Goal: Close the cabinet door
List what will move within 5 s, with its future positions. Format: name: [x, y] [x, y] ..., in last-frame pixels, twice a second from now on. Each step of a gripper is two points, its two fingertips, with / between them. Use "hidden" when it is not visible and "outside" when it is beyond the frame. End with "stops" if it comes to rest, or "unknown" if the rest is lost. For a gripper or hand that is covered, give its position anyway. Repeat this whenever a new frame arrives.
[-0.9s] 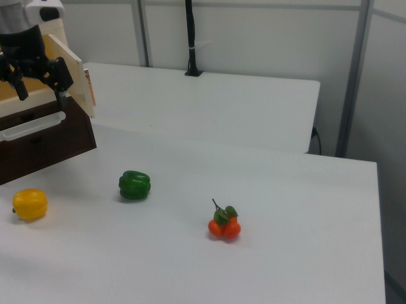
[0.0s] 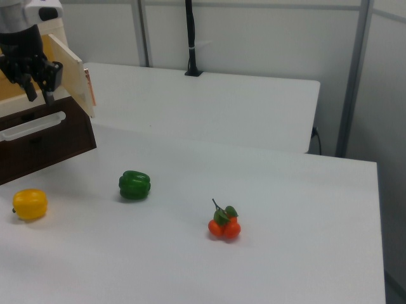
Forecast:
cream cabinet door: [72, 75] [72, 75] [72, 75] [72, 75] [69, 76] [62, 78] [55, 79] [44, 77] [34, 74] [25, 71] [24, 70]
gripper: [51, 103]/[34, 100] [58, 76]/[58, 76] [108, 54]/[108, 54] [111, 61]/[111, 61] [98, 66]/[98, 66] [85, 81]/[84, 81] [65, 89]/[65, 89] [39, 88]/[39, 87] [12, 86]/[12, 85] outside outside

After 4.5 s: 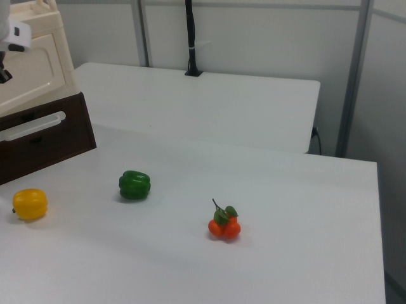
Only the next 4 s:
gripper: outside outside outside outside outside outside [22, 127]/outside [43, 114]/[18, 104] [50, 109]/[17, 102]

